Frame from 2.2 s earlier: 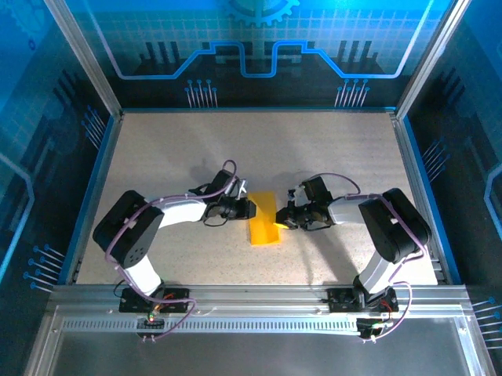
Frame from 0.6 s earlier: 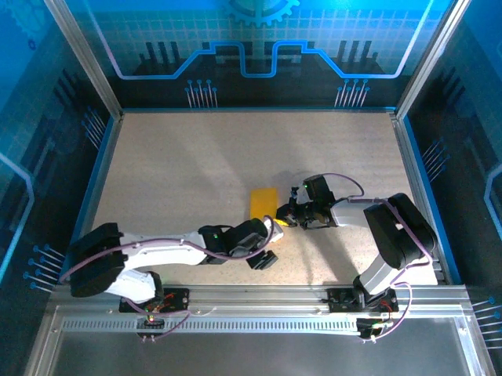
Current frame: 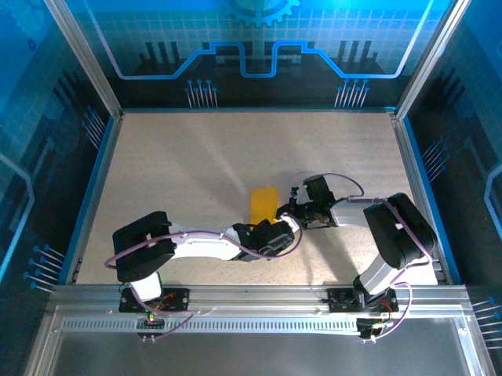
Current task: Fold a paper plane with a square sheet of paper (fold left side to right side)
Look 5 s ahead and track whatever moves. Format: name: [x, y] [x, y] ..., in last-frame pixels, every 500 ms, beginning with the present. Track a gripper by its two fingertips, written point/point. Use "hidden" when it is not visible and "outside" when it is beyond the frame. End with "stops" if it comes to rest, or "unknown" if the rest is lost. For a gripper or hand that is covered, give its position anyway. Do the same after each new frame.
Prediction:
robot's left gripper: [270, 228]/[279, 241] [273, 233]/[273, 233] [274, 233]/[274, 233] [271, 233]/[271, 233] [268, 229]/[268, 229] [269, 228]/[269, 229] [267, 228]/[267, 228] [264, 225]/[264, 225] [258, 225]/[258, 225] [257, 223]/[257, 223] [255, 221]/[256, 221]
robot's right gripper: [274, 219]/[274, 219] [274, 219]/[274, 219] [271, 212]/[275, 215] [277, 196]/[283, 202] [291, 217]/[292, 217] [278, 238]/[278, 238] stops

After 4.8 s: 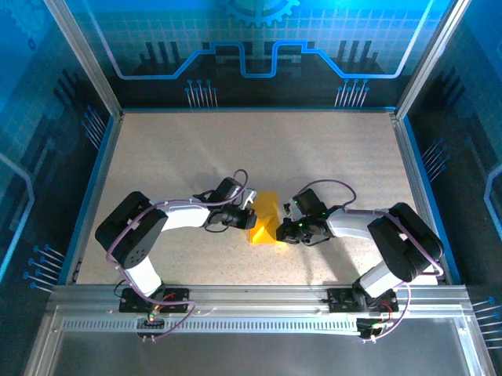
robot's left gripper: [255, 222]/[255, 223] [255, 221]/[255, 221] [254, 221]/[254, 221] [254, 222]/[254, 222] [255, 220]/[255, 220] [254, 221]/[255, 221] [255, 220]/[255, 220] [255, 220]/[255, 220] [255, 220]/[255, 220] [253, 219]/[256, 220] [251, 213]/[252, 213]
robot's right gripper: [277, 239]/[277, 239] [277, 239]/[277, 239] [277, 239]/[277, 239] [277, 239]/[277, 239] [277, 239]/[277, 239] [277, 239]/[277, 239] [275, 232]/[275, 232] [263, 222]/[263, 222] [263, 226]/[264, 226] stops

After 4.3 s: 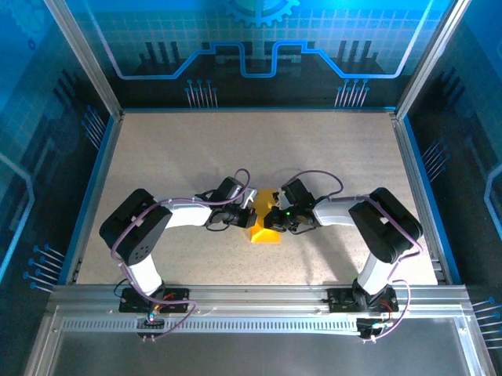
robot's left gripper: [255, 220]/[255, 220] [250, 211]/[254, 212] [257, 230]/[257, 230] [259, 237]/[259, 237] [257, 237]/[257, 237] [257, 236]/[258, 236] [255, 238]/[256, 238] [249, 243]/[249, 243] [255, 235]/[255, 235] stops

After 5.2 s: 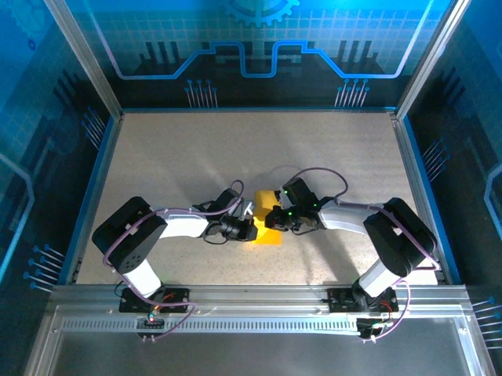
robot's right gripper: [266, 225]/[266, 225] [263, 231]/[263, 231] [262, 233]/[262, 233] [263, 233]/[263, 233] [265, 231]/[266, 231] [268, 225]/[269, 225] [261, 227]/[261, 227] [265, 227]/[266, 227] [277, 219]/[277, 219] [285, 209]/[285, 209] [266, 223]/[267, 223]

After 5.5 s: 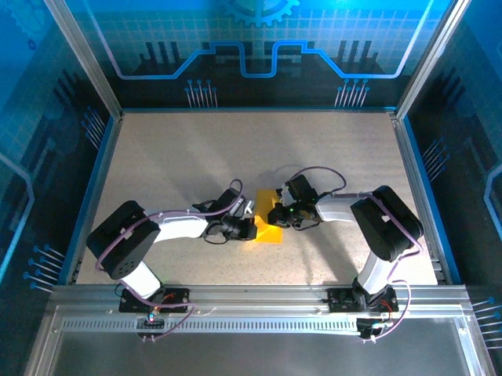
robot's left gripper: [256, 235]/[256, 235] [263, 232]/[264, 232] [264, 232]/[264, 232] [262, 233]/[263, 233] [255, 240]/[255, 240] [246, 231]/[256, 231] [253, 216]/[262, 217] [259, 216]/[259, 216] [253, 214]/[254, 214] [252, 219]/[254, 219] [249, 220]/[255, 220]
robot's right gripper: [269, 223]/[269, 223] [269, 223]/[269, 223] [268, 222]/[268, 222] [268, 223]/[268, 223] [268, 223]/[268, 223] [267, 210]/[273, 211] [277, 212]/[296, 216] [273, 217]/[288, 223] [264, 214]/[276, 221] [259, 213]/[267, 218] [263, 219]/[264, 220]

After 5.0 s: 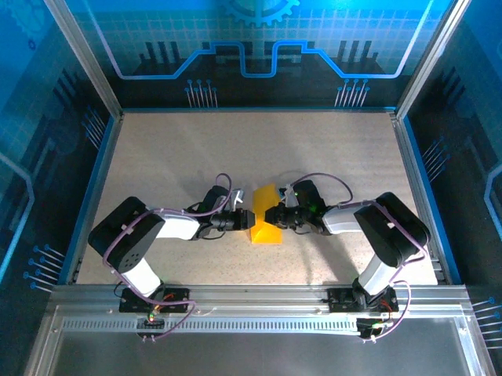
folded yellow paper: [266, 215] [269, 190] [264, 178] [261, 176] [259, 178] [254, 179] [250, 189] [248, 206] [253, 214] stops
robot's left gripper: [249, 220]/[255, 220] [236, 198]/[249, 200] [239, 192]/[247, 197] [249, 197]/[253, 199] [250, 198]/[250, 198] [246, 191]/[247, 191] [231, 197]/[231, 198] [239, 218]/[239, 219] [255, 229]/[260, 233] [262, 219]/[279, 225] [234, 208]/[252, 208]
robot's right gripper: [263, 219]/[264, 220] [269, 199]/[269, 199] [262, 186]/[263, 186] [259, 186]/[259, 186] [258, 188]/[260, 187] [287, 189]/[303, 186] [321, 201]/[345, 202] [322, 206]/[346, 208] [319, 208]/[341, 210] [309, 210]/[332, 212] [289, 212]/[306, 216]

